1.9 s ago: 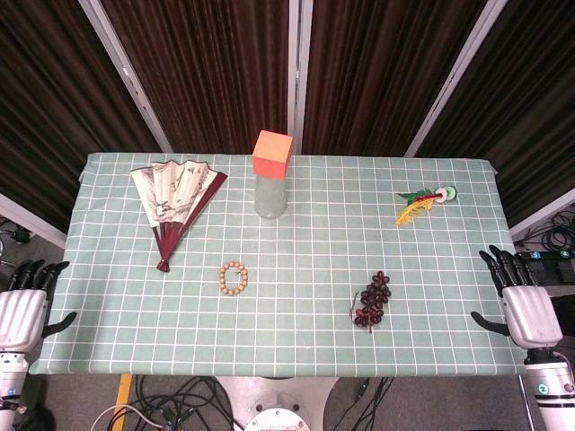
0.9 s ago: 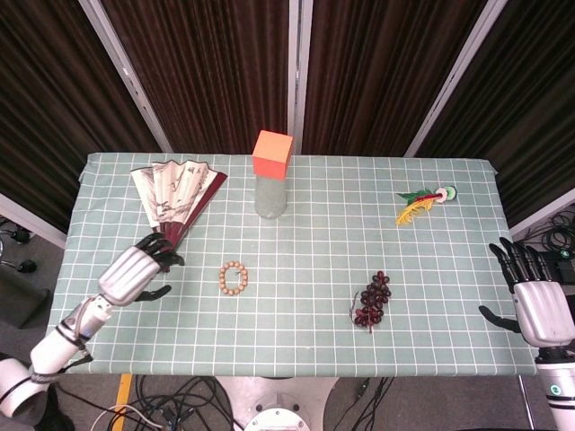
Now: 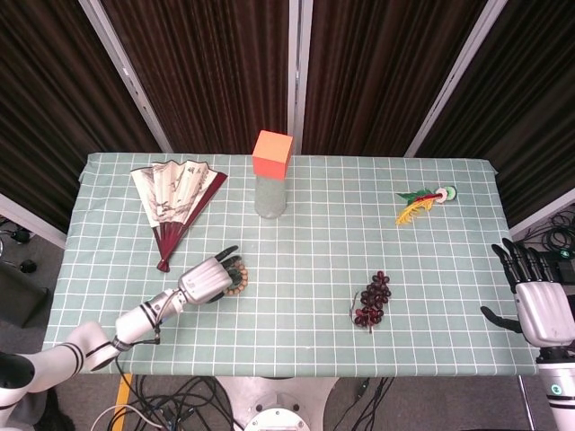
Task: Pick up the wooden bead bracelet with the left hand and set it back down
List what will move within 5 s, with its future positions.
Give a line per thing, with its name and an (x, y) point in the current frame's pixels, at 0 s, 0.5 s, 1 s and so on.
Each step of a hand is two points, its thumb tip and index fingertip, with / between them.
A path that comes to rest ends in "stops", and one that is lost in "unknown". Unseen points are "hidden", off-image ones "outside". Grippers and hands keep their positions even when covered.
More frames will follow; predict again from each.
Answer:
wooden bead bracelet: (233, 278) (232, 278) (231, 282) (232, 273) (224, 259) (217, 249) (209, 249) (201, 254) stops
left robot hand: (231, 288)/(240, 280) (231, 288)/(240, 281) (230, 288)/(238, 279) (232, 272)/(233, 263) (226, 250)/(234, 250) (222, 246)/(231, 246) (205, 251)/(215, 250) (192, 233)/(203, 256) (193, 234)/(203, 257) (198, 238)/(206, 258) (196, 239)/(206, 258)
right robot hand: (482, 308)/(492, 245) (484, 309)/(496, 246) (484, 309)/(497, 246) (484, 309)/(499, 246) (483, 309)/(496, 246) (477, 313)/(487, 250) (480, 309)/(490, 247) (491, 303)/(504, 238) stops

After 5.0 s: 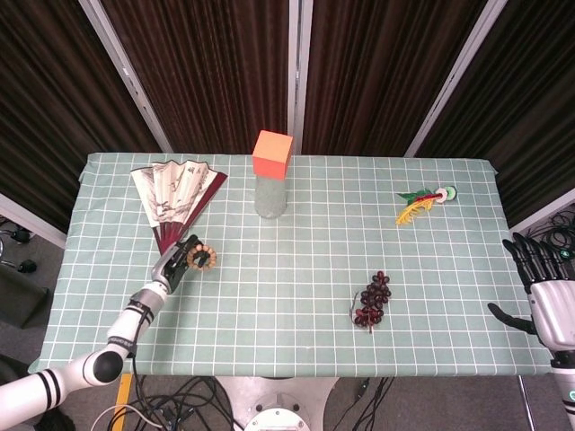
wooden bead bracelet: (201, 258) (202, 257) (203, 256) (209, 254) (212, 254) (214, 249) (213, 248) (212, 247) (213, 243) (217, 254) (220, 286)
left robot hand: (196, 237)/(206, 258) (200, 259)/(208, 256) (201, 264)/(208, 255) (203, 247)/(215, 256) (207, 260)/(219, 258) (205, 245)/(221, 257) (212, 264)/(223, 259) (214, 263)/(222, 258) (219, 256)/(224, 253) (217, 261)/(223, 258) (219, 284)/(218, 254)

